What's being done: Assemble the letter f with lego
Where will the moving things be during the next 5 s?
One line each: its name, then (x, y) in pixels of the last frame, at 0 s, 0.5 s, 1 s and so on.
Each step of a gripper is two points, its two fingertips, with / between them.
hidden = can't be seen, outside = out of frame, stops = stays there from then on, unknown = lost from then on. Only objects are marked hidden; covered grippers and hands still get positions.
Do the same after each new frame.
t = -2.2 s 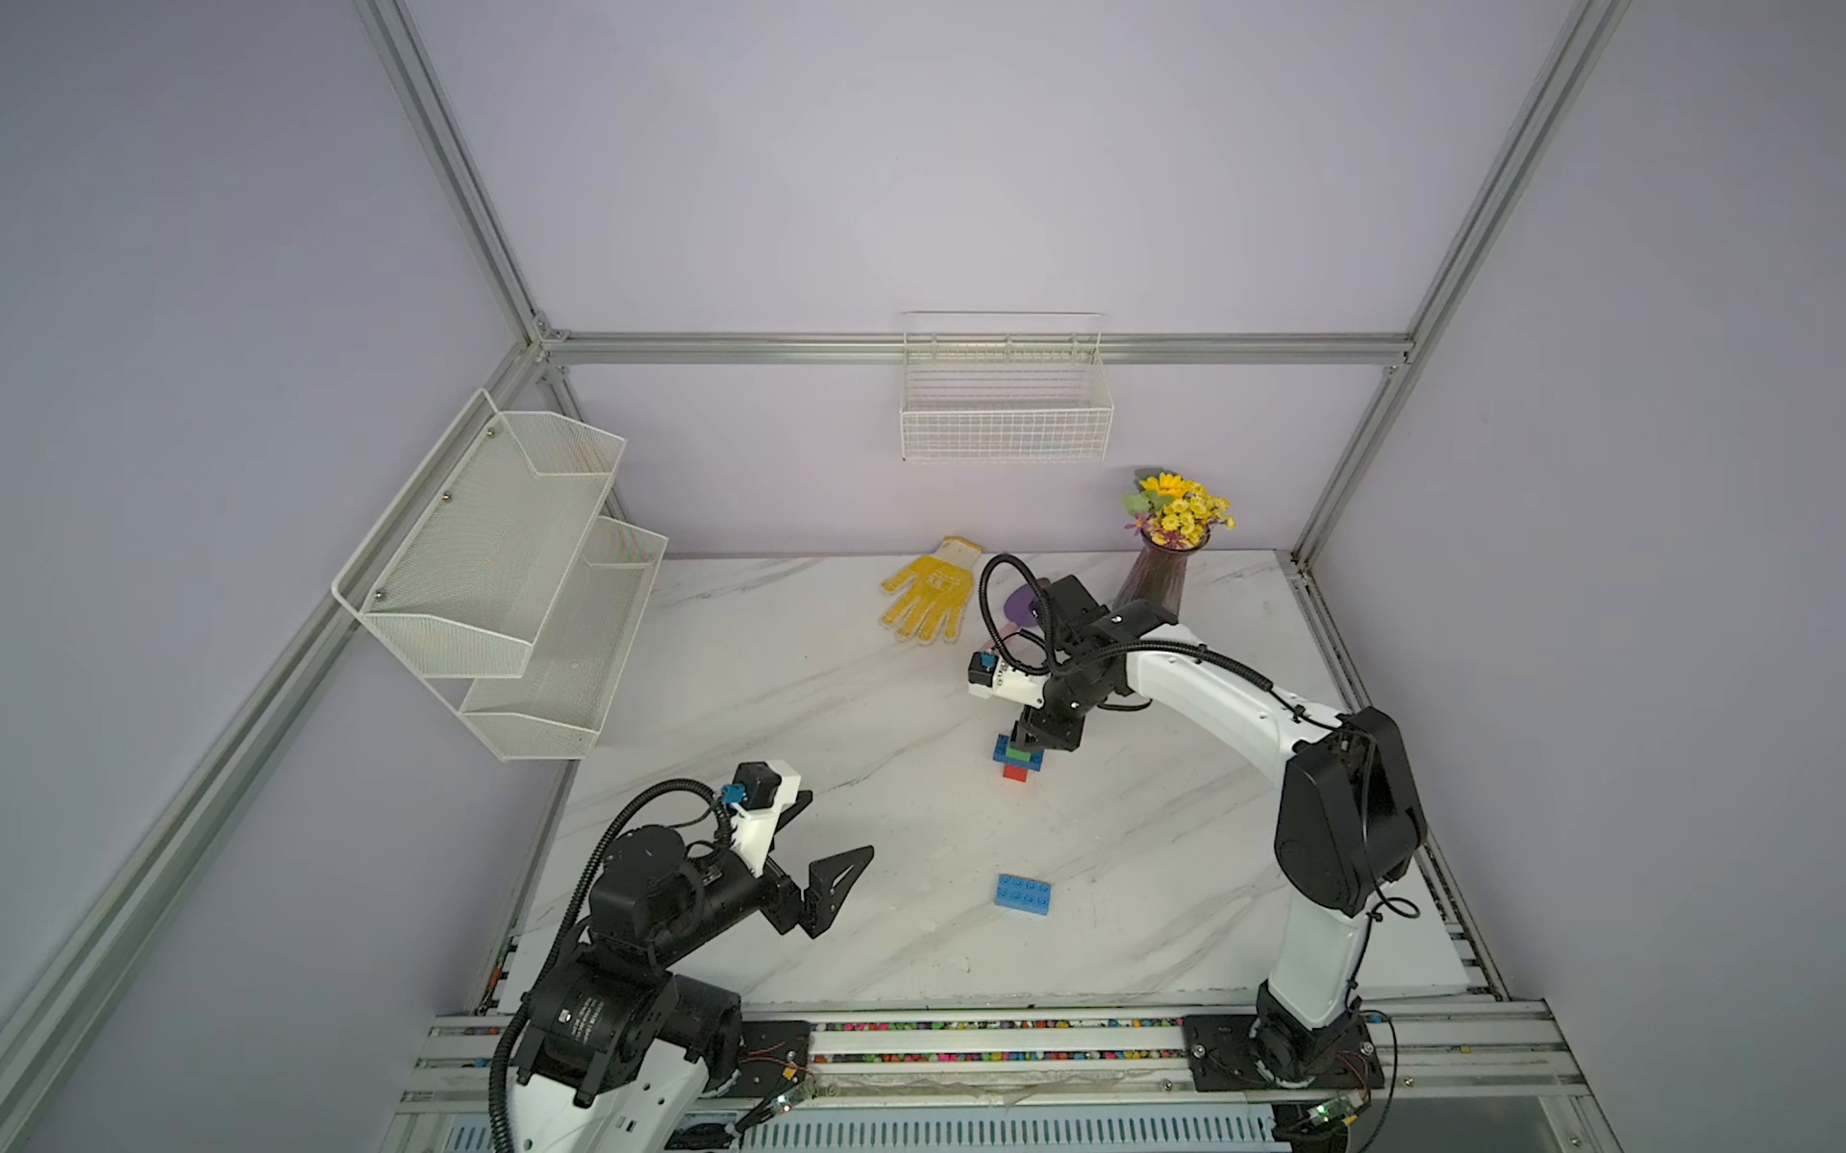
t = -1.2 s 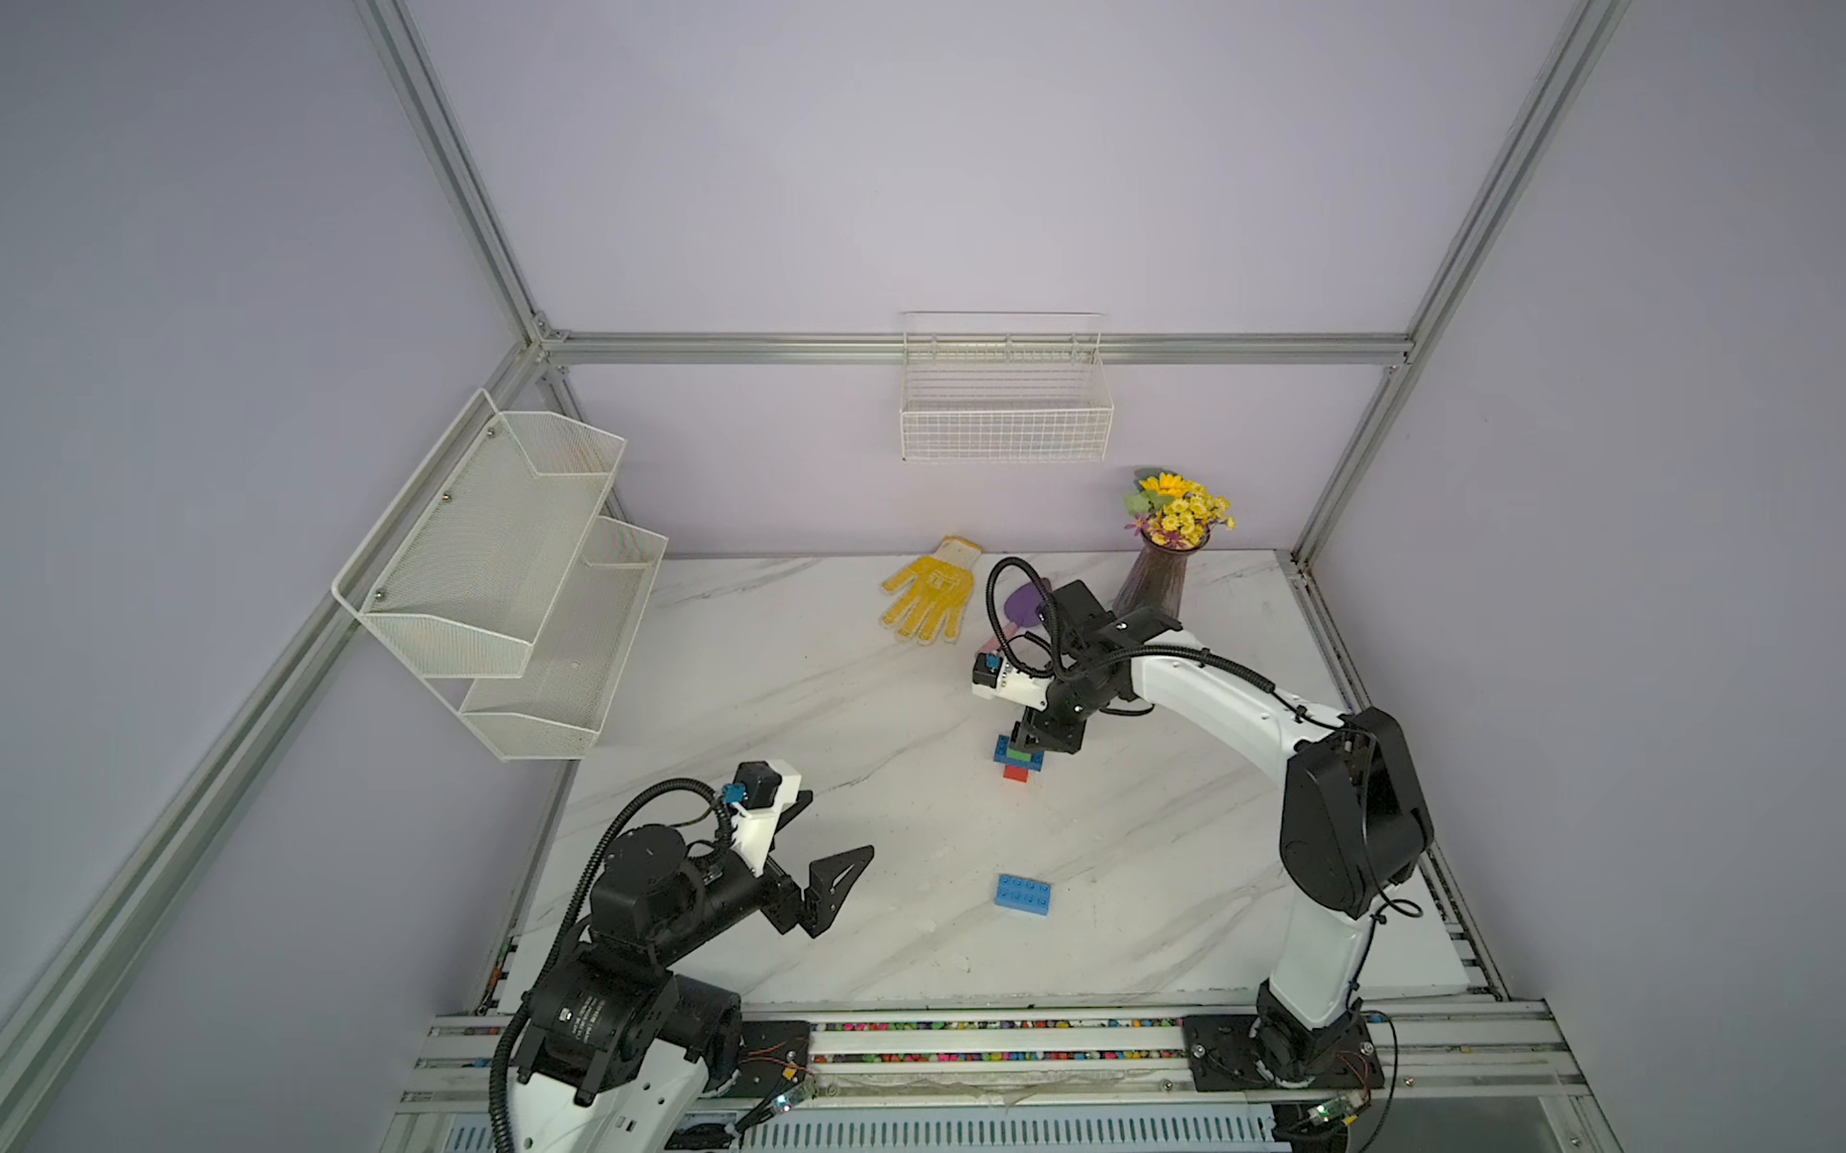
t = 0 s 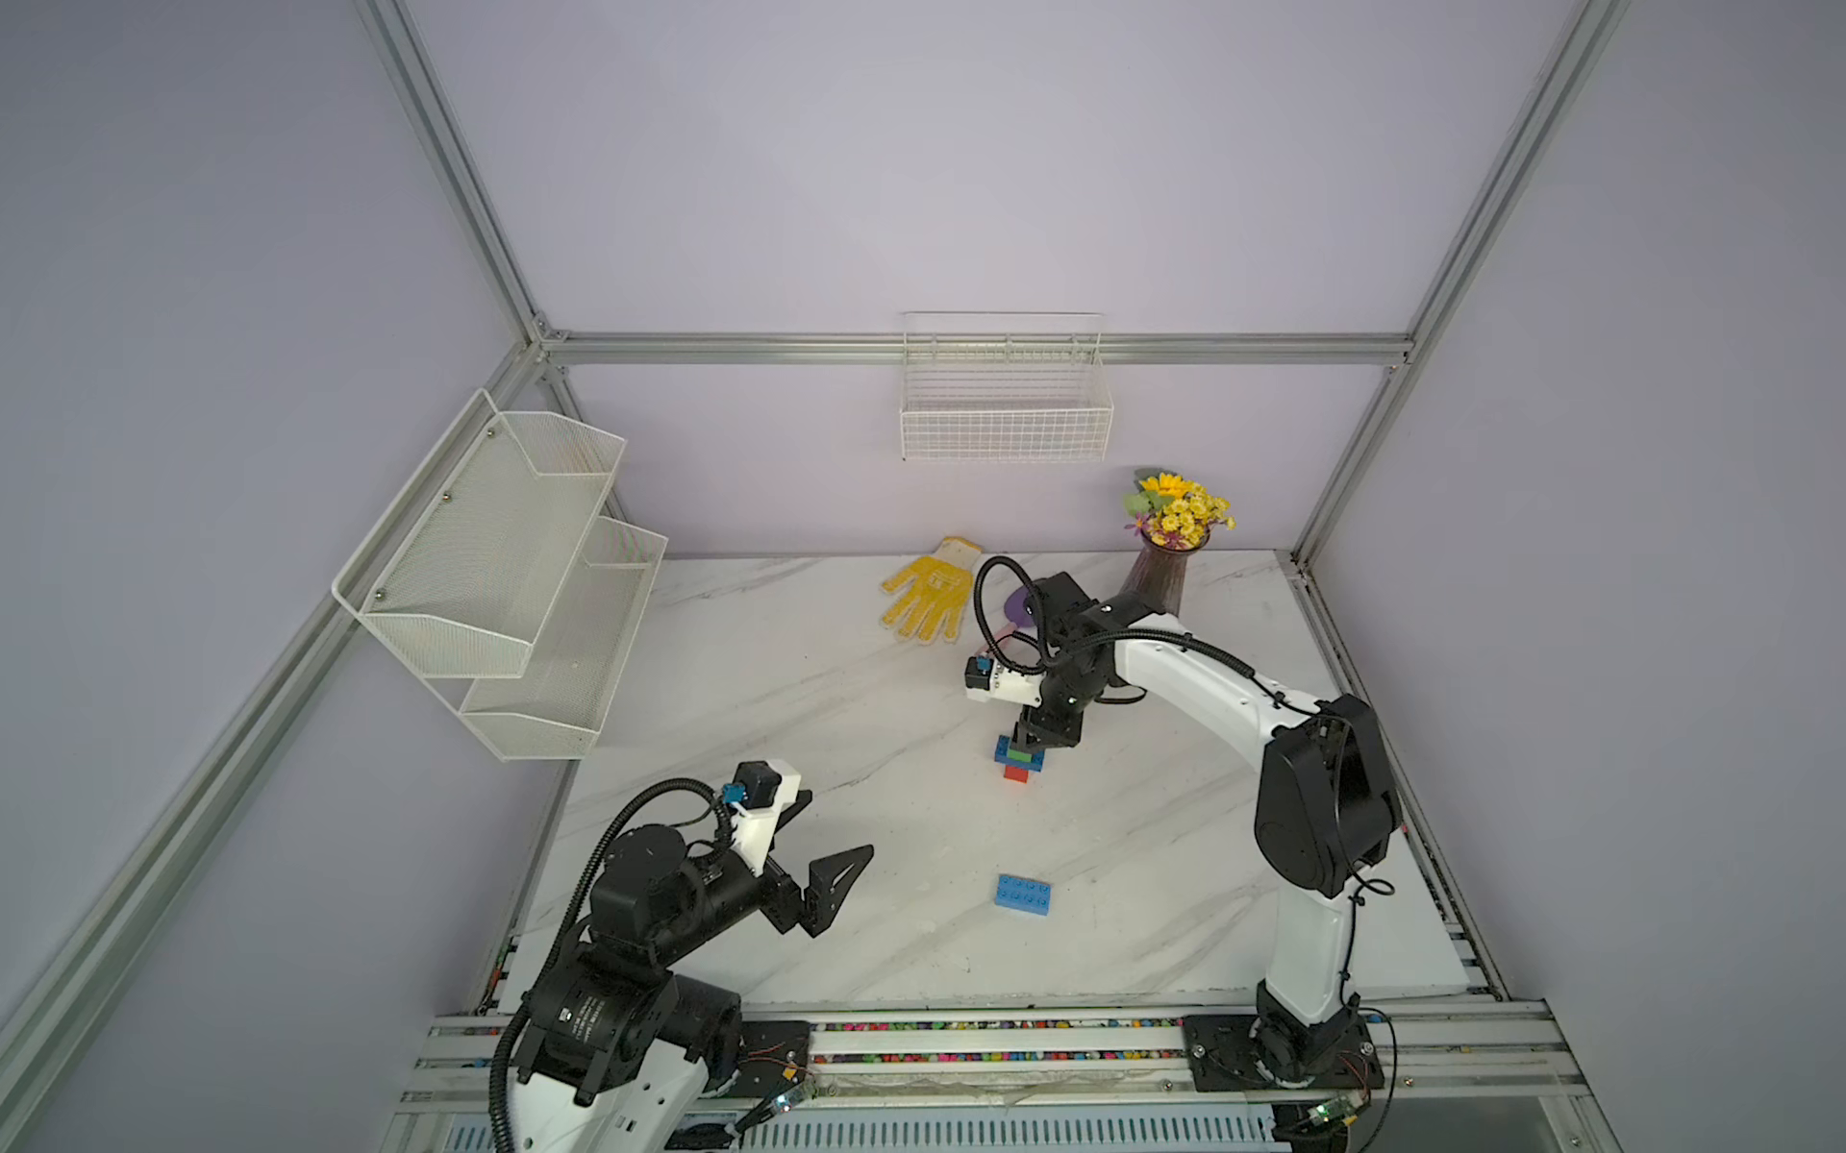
robot's right gripper: (1024, 751)/(1028, 731) (1022, 755)/(1025, 735) (1023, 755)/(1026, 735) (1022, 755)/(1026, 735) (1024, 753)/(1029, 729) (1027, 762)/(1033, 730) (1039, 752)/(1049, 712) (1017, 882)/(1024, 837) (1002, 906)/(1009, 862) (1005, 917)/(1012, 875) (1007, 911)/(1010, 887)

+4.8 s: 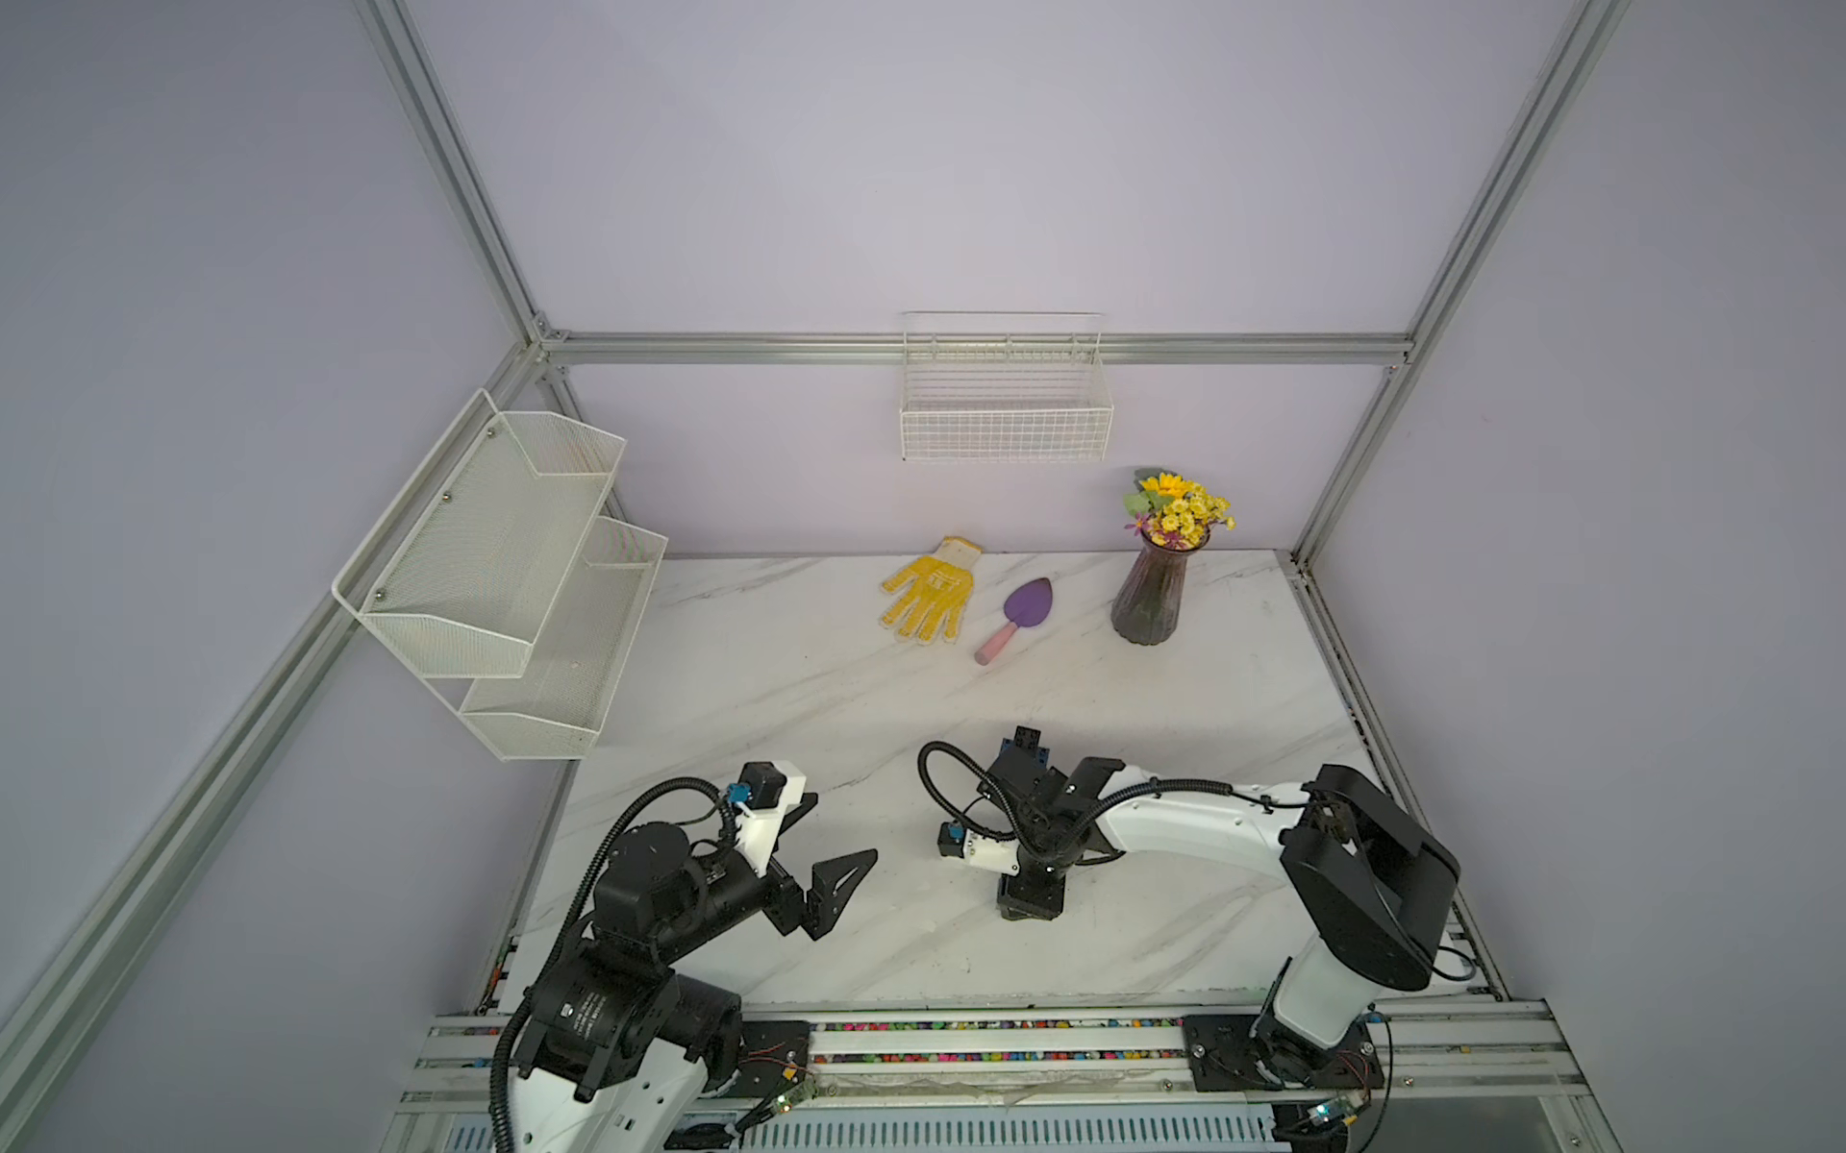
light blue lego brick: (1021, 894) (1013, 869) (1018, 766) (1038, 724) stops
robot's right gripper: (1007, 918)/(1012, 884) (996, 893)/(999, 869) (1001, 784)/(1007, 760) (1020, 732)/(1025, 711) (1025, 744)/(1030, 723) stops

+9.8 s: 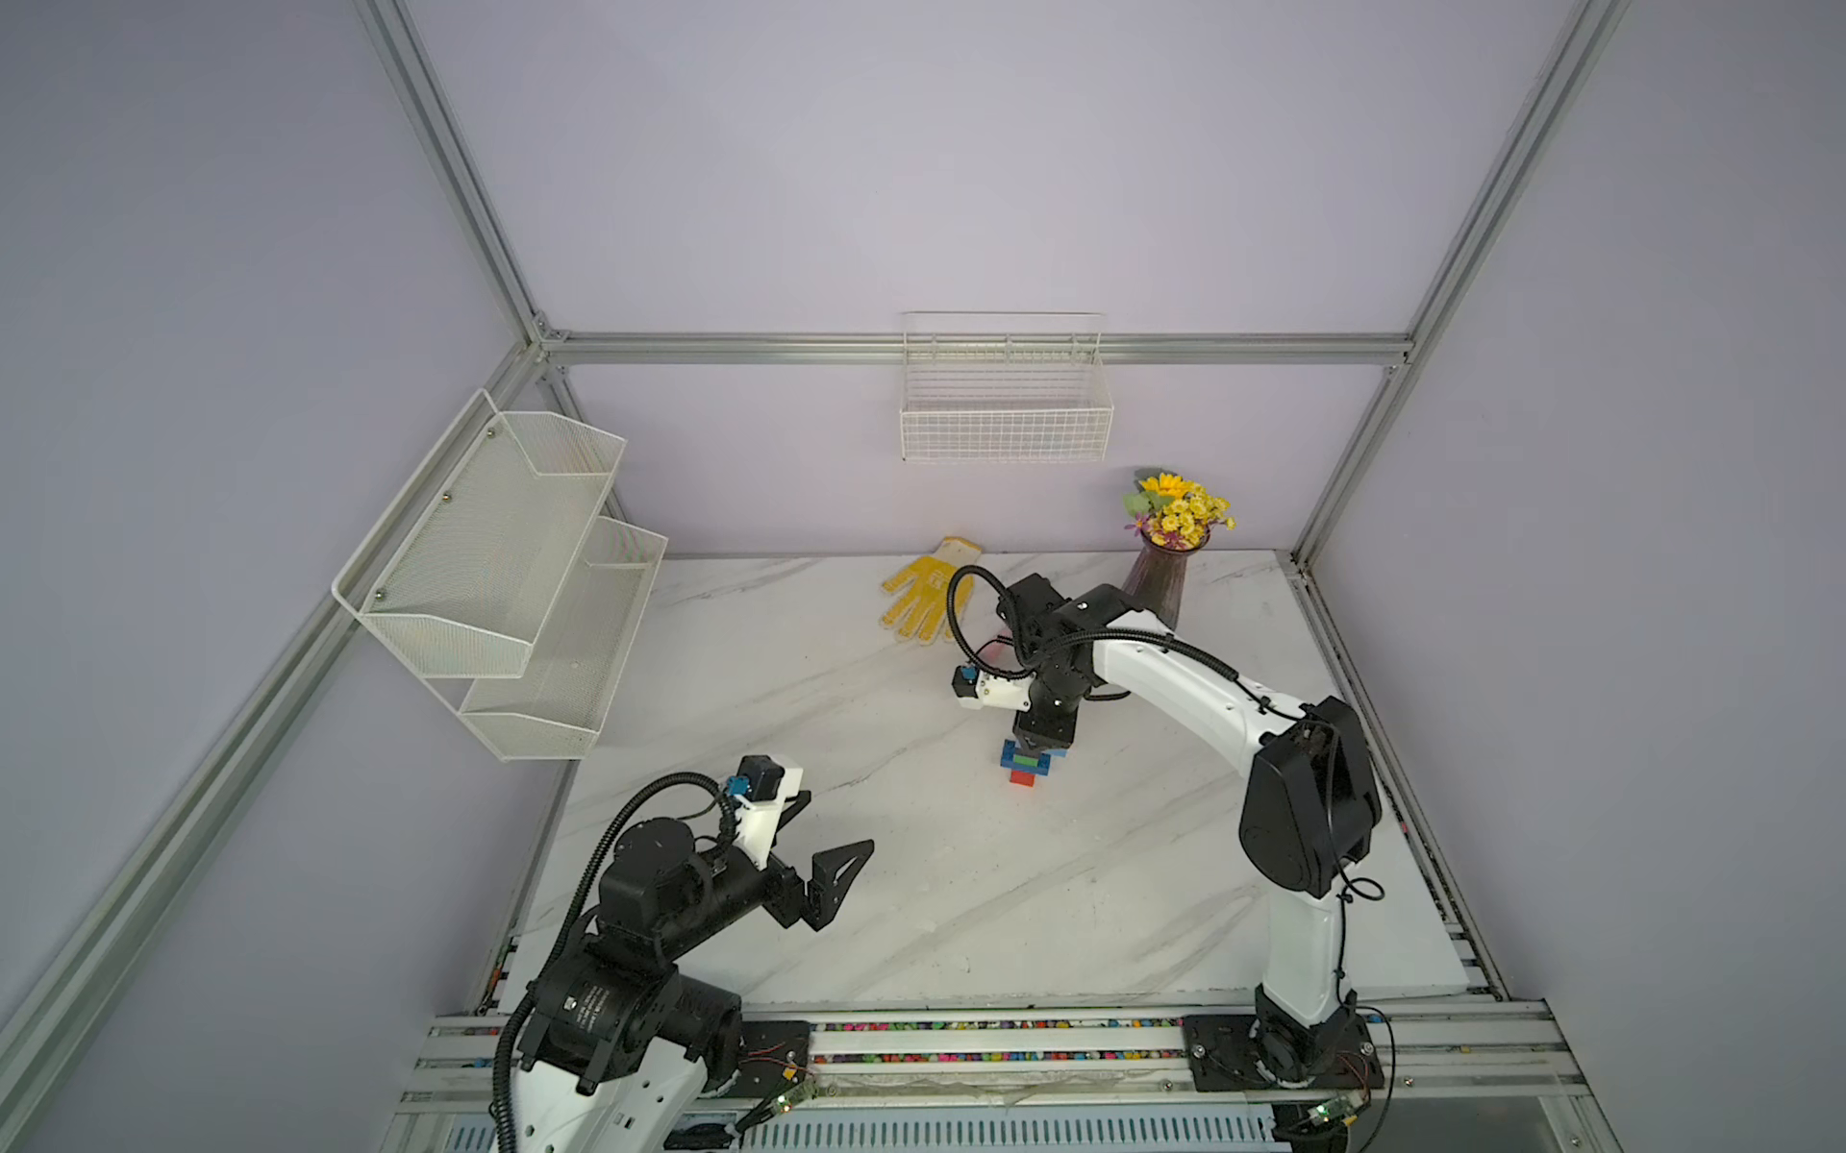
red, blue and green lego stack: (1024, 764) (1021, 764) (1017, 760) (1015, 758) (1015, 758) (1015, 758) (1013, 751) (999, 719) (978, 699) (967, 680) (956, 676)
small black lego brick: (1027, 744) (1027, 744) hidden hidden hidden (1018, 744) (1017, 736) (1006, 702) (987, 681) (976, 662) (964, 659)
light blue lego brick: (1041, 738) (1038, 738) (1032, 731) (1030, 729) (1030, 729) (1029, 729) (1025, 722) (1015, 690) (999, 667) (990, 648) (981, 643)
robot's left gripper: (811, 796)/(871, 844) (812, 797)/(872, 843) (814, 797)/(874, 843) (814, 797)/(874, 843) (817, 797)/(877, 841) (847, 757)/(902, 799) (877, 687)/(929, 730) (899, 644)/(935, 706) (927, 616)/(945, 685) (933, 634)/(944, 701) (935, 636)/(944, 695)
robot's right gripper: (1029, 756)/(1032, 735) (1025, 749)/(1029, 727) (1018, 762)/(1024, 732) (1025, 772)/(1040, 717) (1040, 757)/(1057, 704) (1041, 752)/(1050, 722) (1040, 743)/(1046, 721) (1031, 702)/(1036, 679) (1015, 683)/(1017, 660) (1006, 659)/(1006, 636) (999, 657)/(999, 633)

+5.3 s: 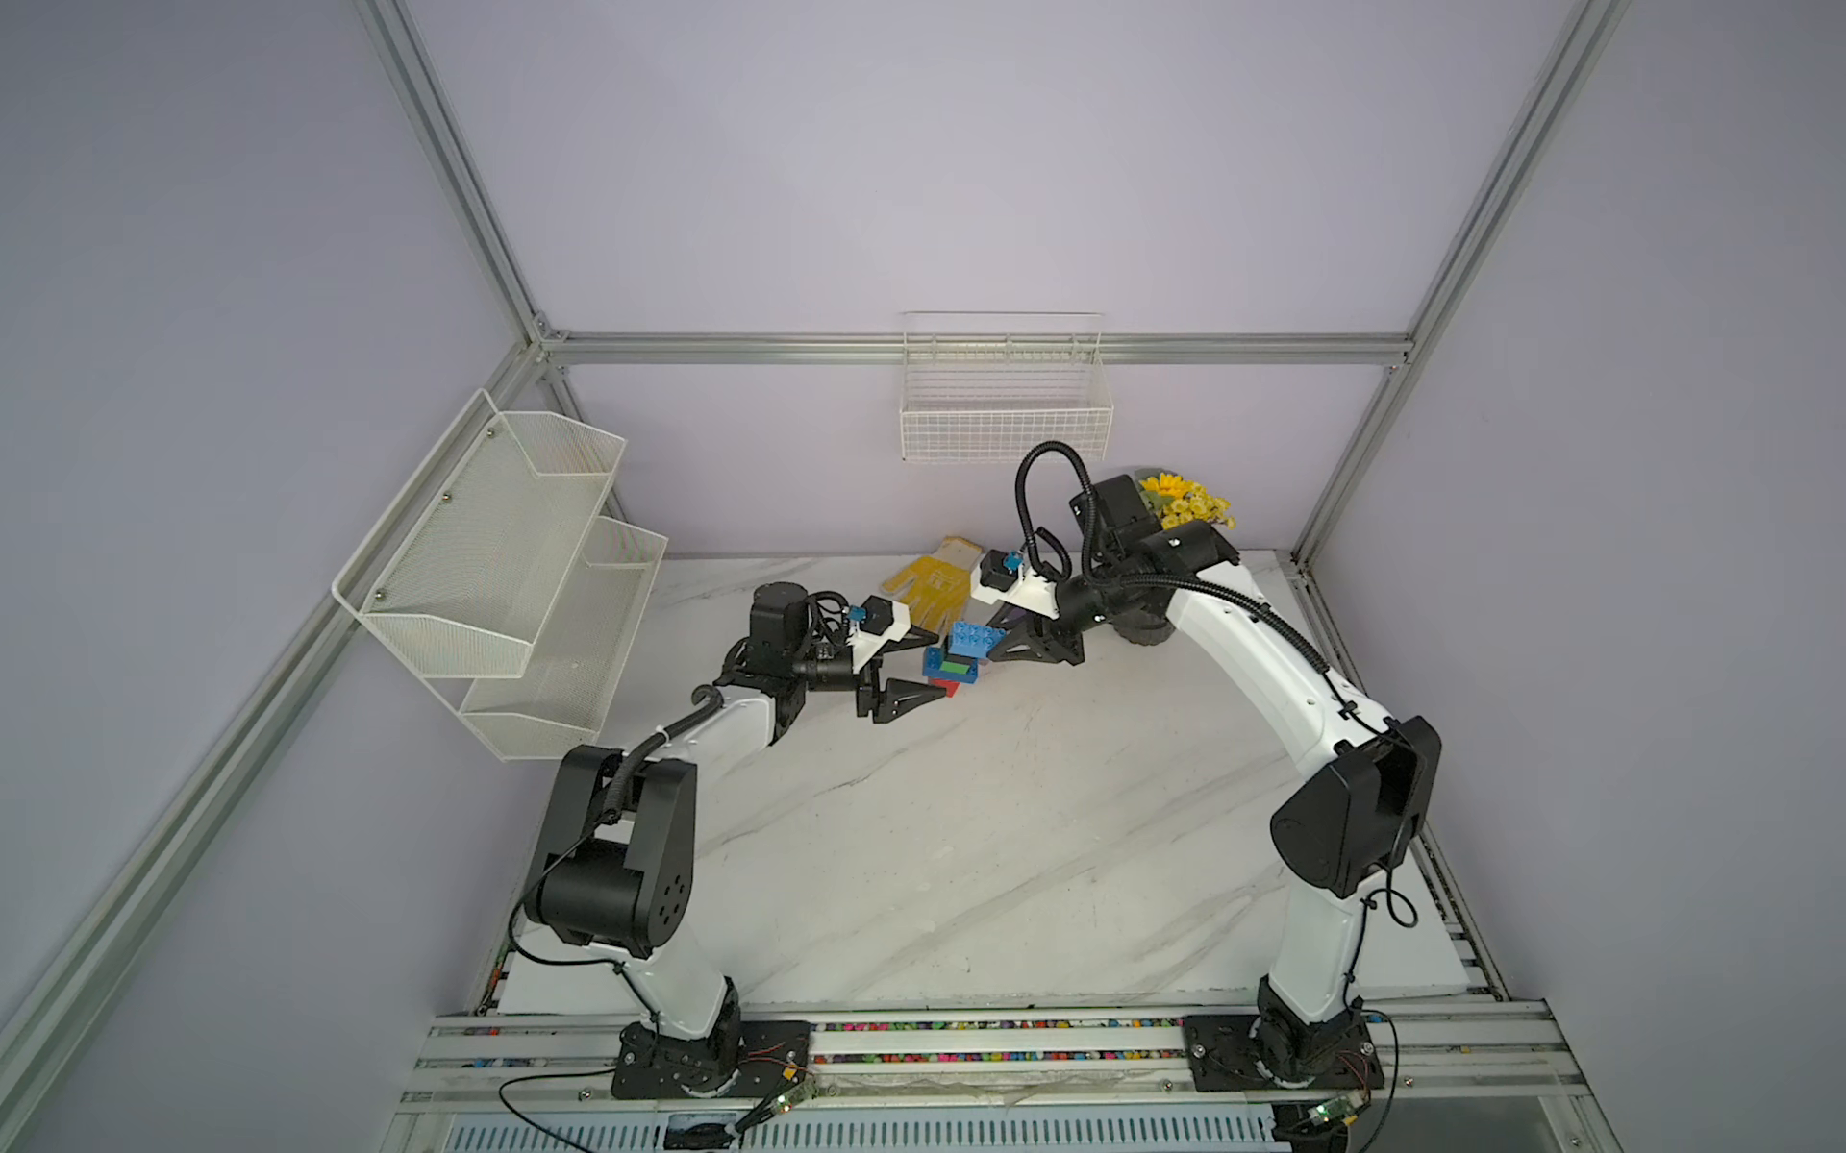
red, blue and green lego stack: (949, 675) (948, 675) (946, 675) (945, 678) (944, 682) (949, 688) (958, 697) (963, 724) (960, 735) (958, 739) (955, 759)
small black lego brick: (958, 657) (956, 657) (955, 657) (956, 658) (957, 660) (959, 660) (960, 662) (960, 687) (959, 702) (983, 721) (974, 727)
light blue lego brick: (975, 640) (971, 640) (969, 640) (970, 641) (972, 642) (973, 643) (975, 645) (972, 672) (968, 685) (998, 718) (991, 724)
robot's left gripper: (937, 637)/(944, 689) (938, 645)/(944, 685) (940, 648)/(944, 679) (941, 652)/(944, 677) (941, 658)/(943, 680) (941, 663)/(944, 683) (951, 677)/(957, 688) (955, 716)/(962, 715) (952, 728)/(960, 723) (953, 726)/(962, 719) (947, 746)/(960, 739)
robot's right gripper: (988, 656)/(988, 632) (983, 656)/(982, 633) (983, 657)/(982, 633) (983, 657)/(981, 633) (983, 664)/(980, 625) (981, 676)/(981, 609) (995, 695)/(1001, 625) (1012, 729)/(1023, 658) stops

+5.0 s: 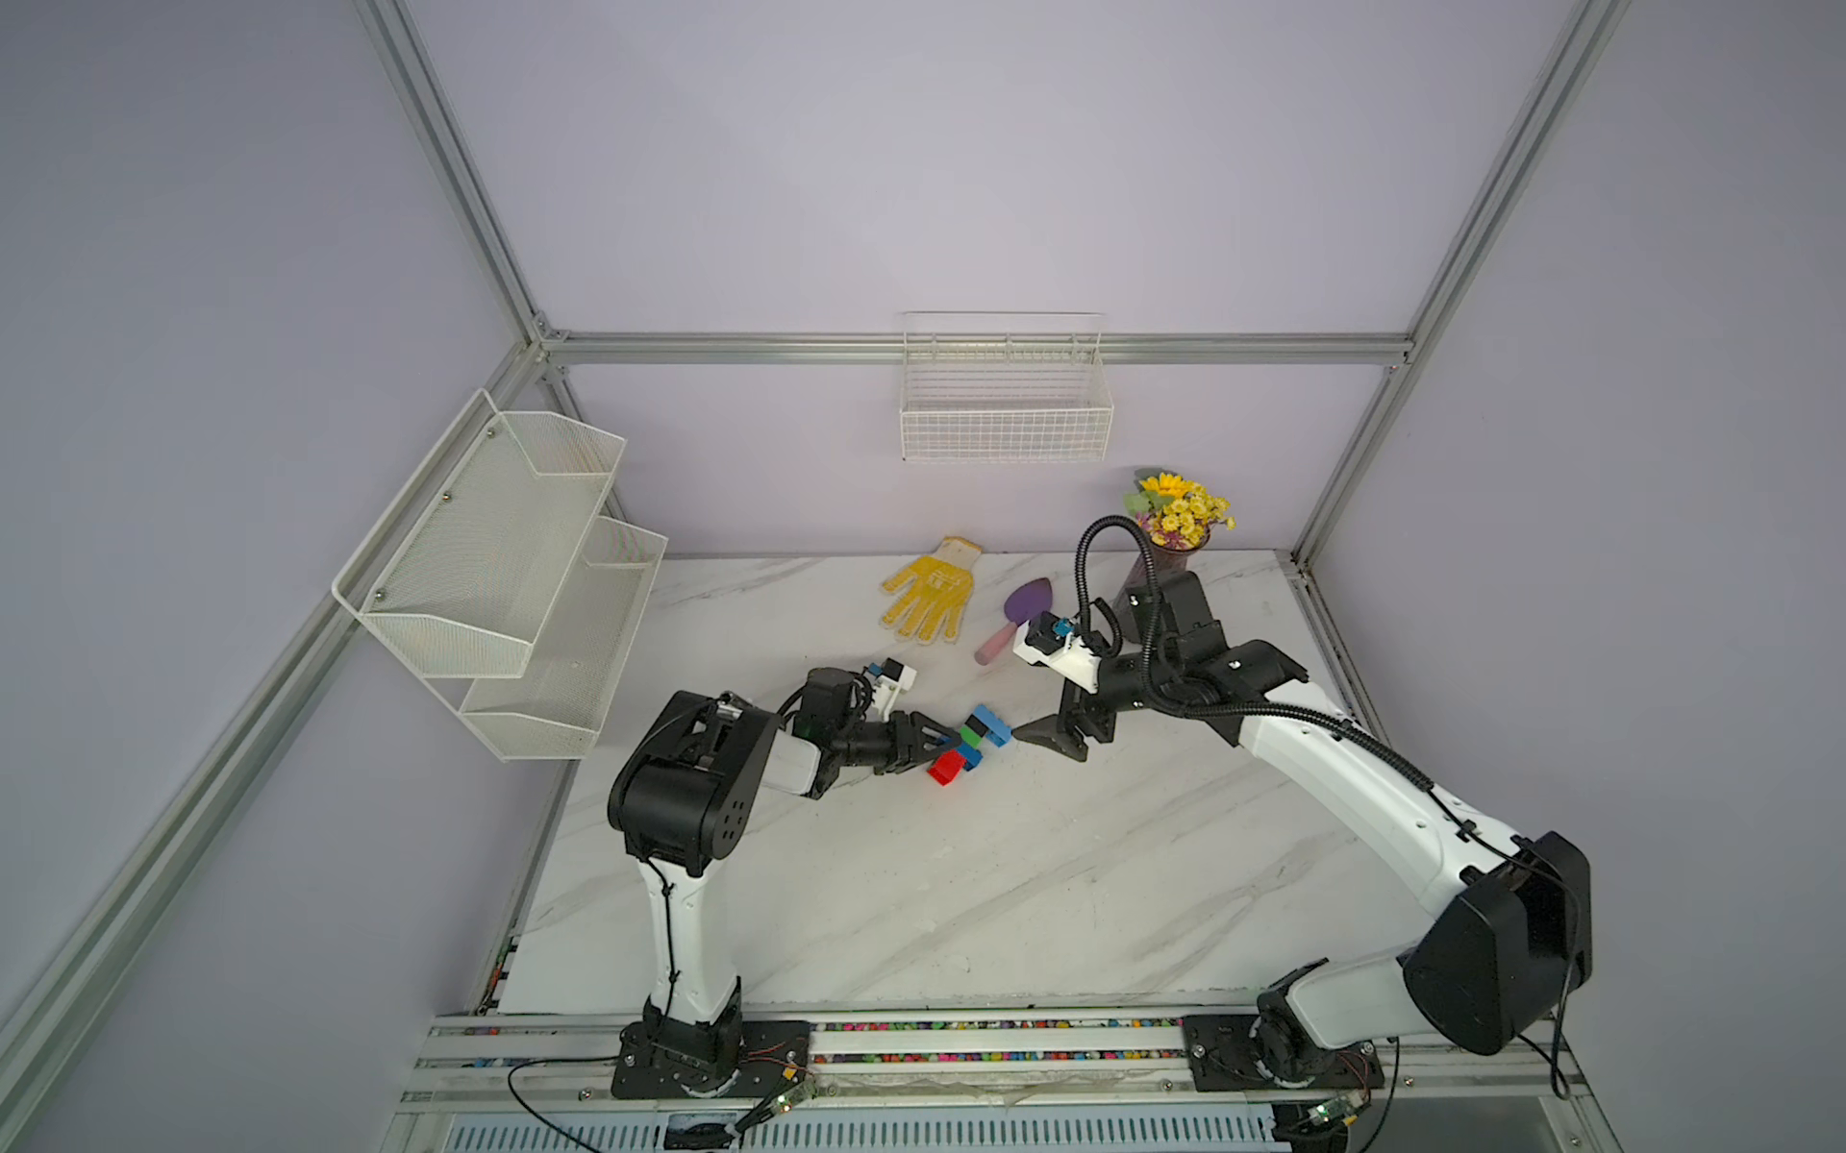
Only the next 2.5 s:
robot's left gripper: (947, 745)/(960, 738) (937, 764)/(954, 756) (923, 766)/(947, 760) (872, 718)/(915, 720) (760, 698)/(831, 702) (697, 715)/(773, 707)
robot's right gripper: (1014, 733)/(1028, 664) (1013, 735)/(1027, 666) (1012, 735)/(1025, 666) (1009, 735)/(1026, 670) (1057, 718)/(1099, 678) (1119, 703)/(1174, 684)

